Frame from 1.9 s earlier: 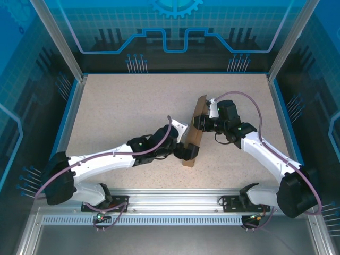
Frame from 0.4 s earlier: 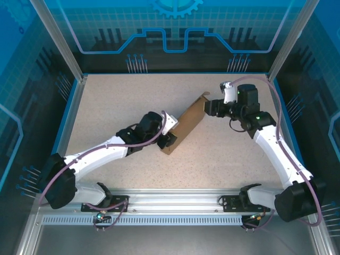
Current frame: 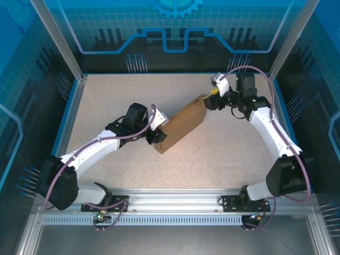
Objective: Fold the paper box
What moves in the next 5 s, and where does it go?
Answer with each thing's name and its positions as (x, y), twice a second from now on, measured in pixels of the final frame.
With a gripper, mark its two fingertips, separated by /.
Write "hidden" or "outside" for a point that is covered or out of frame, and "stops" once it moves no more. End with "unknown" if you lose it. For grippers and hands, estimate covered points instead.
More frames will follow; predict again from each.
robot's left gripper: (162, 128)/(167, 135) (158, 129)/(161, 136) (158, 130)/(161, 136) (158, 130)/(161, 136) (158, 130)/(161, 136) (158, 129)/(161, 136) (158, 129)/(161, 136) (157, 129)/(161, 135) (160, 124)/(163, 131) (157, 116)/(163, 127) (146, 107)/(157, 116)
robot's right gripper: (203, 99)/(211, 93) (204, 102)/(208, 92) (203, 105)/(204, 100) (203, 105)/(204, 102) (203, 104)/(203, 103) (202, 103)/(202, 103) (202, 104)/(203, 104) (203, 106)/(203, 106) (207, 105)/(207, 105) (204, 107)/(204, 107) (203, 106)/(203, 106)

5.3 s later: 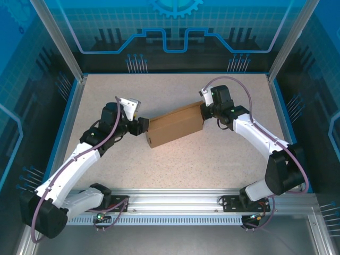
robot's left gripper: (136, 116)/(147, 120) (138, 125)/(144, 126) (139, 125)/(143, 126) (142, 126)/(143, 126) (143, 125)/(144, 125) (144, 125)/(145, 125) (144, 128)/(147, 127) (139, 125)/(149, 125) (153, 106)/(164, 110) (162, 111)/(172, 118) (165, 114)/(173, 121)

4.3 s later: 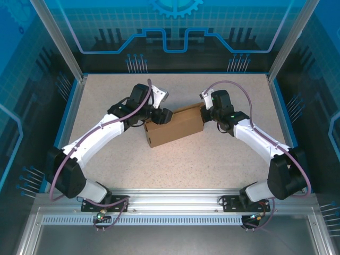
robot's left gripper: (160, 109)/(171, 115) (165, 114)/(173, 121) (166, 115)/(174, 123) (166, 121)/(173, 129) (166, 120)/(173, 129) (166, 119)/(173, 127) (165, 117)/(174, 127) (165, 120)/(173, 131) (168, 123)/(171, 129) stops
robot's right gripper: (204, 108)/(204, 108) (204, 108)/(204, 108) (204, 108)/(204, 108) (202, 111)/(205, 110) (204, 109)/(207, 108) (205, 111)/(205, 111) (205, 111)/(205, 111) (205, 111)/(205, 111) (205, 111)/(206, 110) (205, 108)/(212, 105) (200, 107)/(206, 105)

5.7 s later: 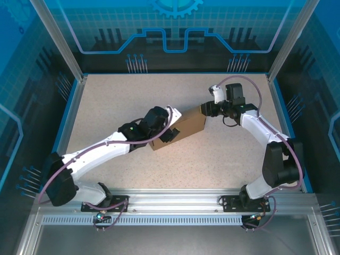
brown cardboard box: (177, 127) (176, 126) (177, 126) (178, 126) (178, 126) (178, 126) (178, 123) (178, 118) (178, 115) stops
robot's left gripper: (165, 118)/(176, 129) (134, 120)/(149, 119) (142, 130)/(150, 126) (146, 126)/(150, 124) (146, 124)/(150, 123) (146, 124)/(150, 123) (147, 122)/(150, 121) (147, 113)/(151, 111) (148, 98)/(152, 97) (150, 112)/(154, 111) (150, 130)/(155, 129)
robot's right gripper: (201, 108)/(206, 107) (201, 108)/(206, 107) (201, 108)/(206, 107) (202, 109)/(208, 107) (204, 112)/(211, 110) (205, 114)/(209, 113) (204, 113)/(208, 113) (203, 100)/(206, 100) (202, 91)/(205, 91) (202, 109)/(207, 108) (200, 124)/(205, 124)

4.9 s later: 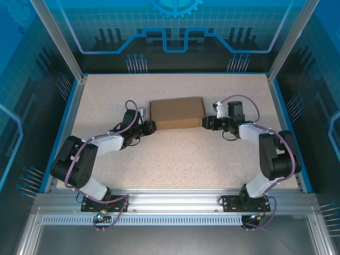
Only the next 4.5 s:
robot's left gripper: (150, 127)/(155, 126) (148, 130)/(157, 129) (121, 115)/(139, 115) (102, 125)/(122, 123) (108, 125)/(126, 124) (111, 120)/(129, 120) stops
robot's right gripper: (201, 122)/(206, 122) (202, 126)/(208, 126) (216, 111)/(231, 109) (225, 121)/(245, 119) (226, 125)/(245, 124) (219, 123)/(236, 120) (218, 121)/(236, 118) stops

